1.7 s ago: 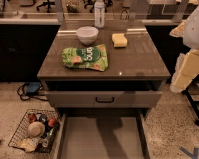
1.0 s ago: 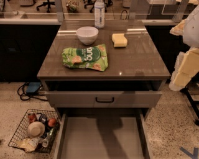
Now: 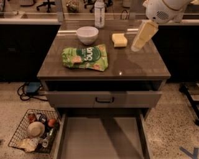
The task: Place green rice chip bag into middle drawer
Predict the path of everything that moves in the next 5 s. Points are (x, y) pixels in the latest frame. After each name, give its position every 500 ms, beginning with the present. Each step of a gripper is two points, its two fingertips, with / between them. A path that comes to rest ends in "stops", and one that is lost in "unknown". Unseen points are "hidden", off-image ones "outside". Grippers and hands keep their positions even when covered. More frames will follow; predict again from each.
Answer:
robot gripper: (134, 50)/(143, 5) (133, 50)/(142, 4) (123, 52)/(132, 9) (109, 55)/(118, 16) (95, 58)/(104, 24) (86, 62)/(96, 29) (84, 68)/(93, 35) (83, 71)/(91, 44) (83, 69)/(87, 55) (82, 68)/(86, 57) (81, 68)/(85, 58)

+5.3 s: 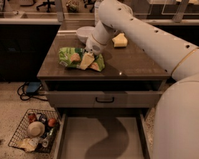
green rice chip bag: (82, 59) (84, 60) (84, 60) (90, 66) (108, 78) (116, 89) (115, 98) (117, 120) (115, 137) (113, 136) (100, 134)
robot gripper: (81, 68)/(85, 58) (84, 68)/(87, 59) (84, 66)/(86, 56) (91, 74)/(93, 60) (108, 87)/(111, 72) (116, 97)/(119, 82) (116, 106)/(118, 91) (118, 129)/(118, 113) (116, 144)/(116, 130) (113, 143)/(114, 129) (101, 140)/(102, 128)

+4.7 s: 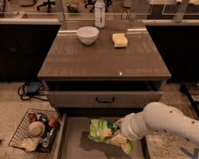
green rice chip bag: (111, 134) (95, 133) (90, 134) (89, 136) (89, 139) (89, 138) (90, 141) (91, 144) stops
robot gripper: (111, 141)/(112, 128) (96, 139)/(98, 128) (90, 140)/(92, 129) (90, 142)/(92, 132) (89, 143)/(91, 134) (88, 143)/(92, 132) (88, 149)/(95, 127) (88, 153)/(99, 121) (90, 151)/(101, 116) (90, 150)/(100, 111) (88, 149)/(98, 106)

